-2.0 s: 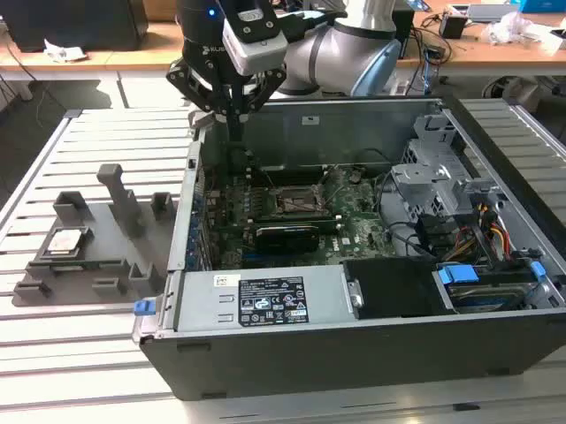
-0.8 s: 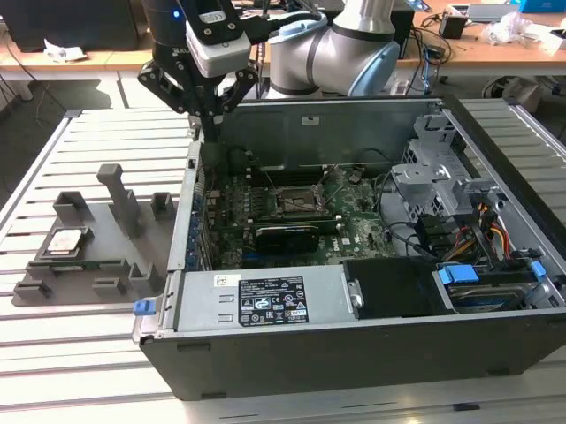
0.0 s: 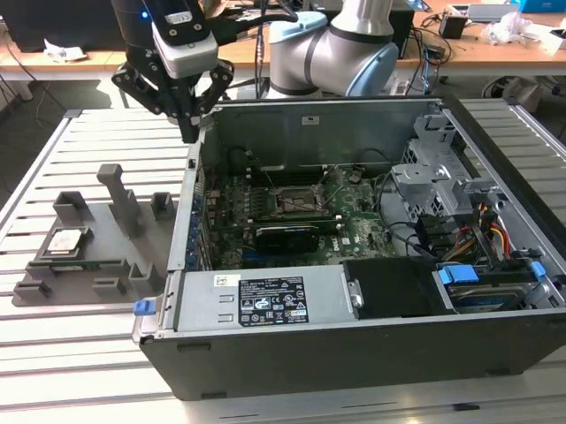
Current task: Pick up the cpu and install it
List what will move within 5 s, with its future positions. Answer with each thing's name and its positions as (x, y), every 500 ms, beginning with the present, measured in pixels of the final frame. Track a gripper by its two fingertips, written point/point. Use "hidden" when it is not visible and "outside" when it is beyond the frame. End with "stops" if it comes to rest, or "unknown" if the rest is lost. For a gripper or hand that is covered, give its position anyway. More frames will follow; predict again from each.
gripper: (195, 148)/(194, 148) (183, 148)/(183, 148) (175, 149)/(175, 149) (168, 149)/(167, 149) (153, 150)/(153, 150) (143, 151)/(142, 151) (134, 151)/(134, 151) (127, 152)/(126, 152) (118, 152)/(117, 152) (109, 153)/(109, 153) (102, 154)/(102, 154)

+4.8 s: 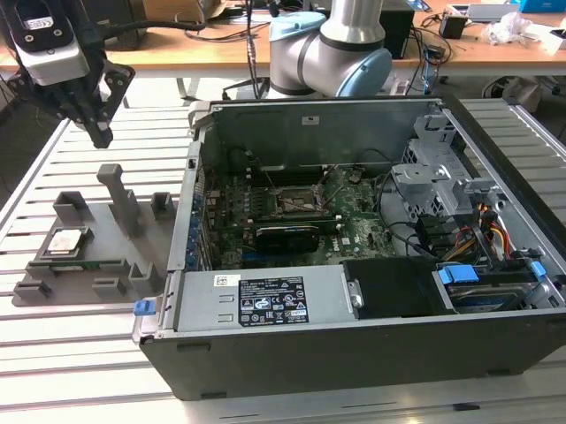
gripper: (105, 154)/(104, 154) (94, 155)/(93, 155) (76, 156)/(75, 156) (62, 157)/(61, 157) (46, 159)/(46, 159) (33, 160)/(33, 160) (21, 161)/(20, 161) (12, 162)/(11, 162) (2, 163)/(2, 163) outside outside

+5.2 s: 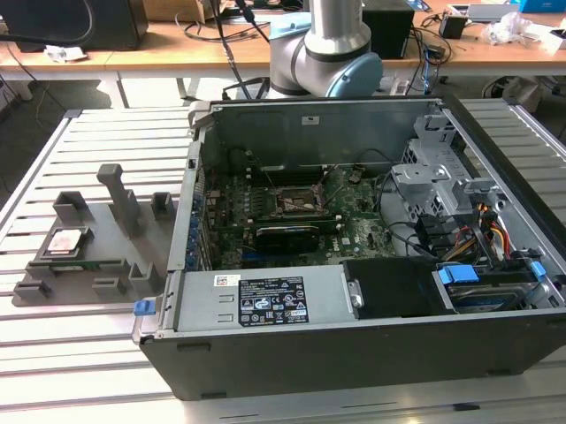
gripper: outside outside outside outside (1, 164)/outside (8, 163)/outside (7, 164)/outside (7, 166)/outside (8, 170)/outside stops

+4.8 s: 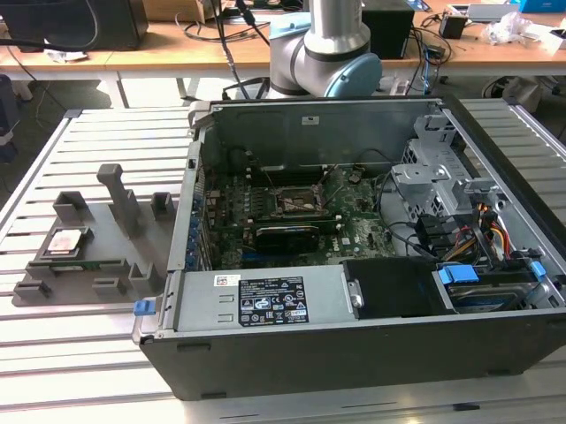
gripper: (10, 170)/outside (12, 169)/outside (16, 174)/outside (21, 180)/outside (24, 184)/outside (26, 188)/outside (29, 191)/outside (32, 195)/outside (34, 198)/outside (36, 201)/outside (40, 206)/(0, 209)

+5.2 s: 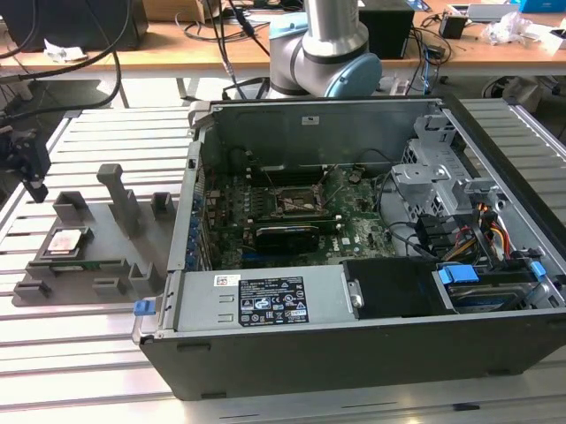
gripper: (41, 208)/(2, 211) (45, 213)/(6, 216) (48, 217)/(10, 220) (50, 221)/(13, 224) (53, 226)/(16, 228) (56, 229)/(19, 232) (58, 232)/(22, 235) (60, 235)/(25, 238) (62, 238)/(27, 241) (64, 241)/(29, 243) (67, 244)/(32, 247)

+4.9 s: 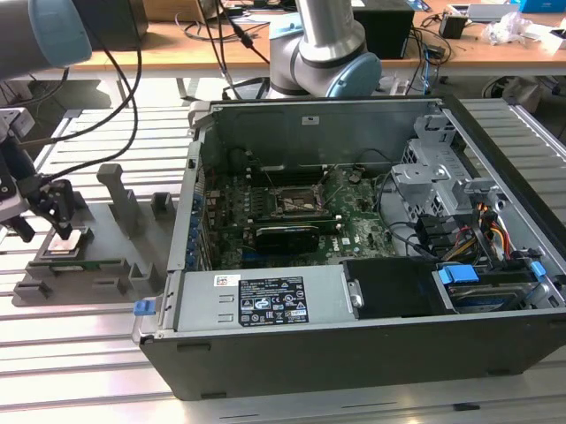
gripper: (66, 243)/(31, 246) (68, 246)/(34, 249) (70, 249)/(36, 252) (72, 251)/(38, 254) (73, 253)/(40, 256) (75, 252)/(42, 255) (75, 249)/(41, 252) (81, 247)/(47, 250) stops

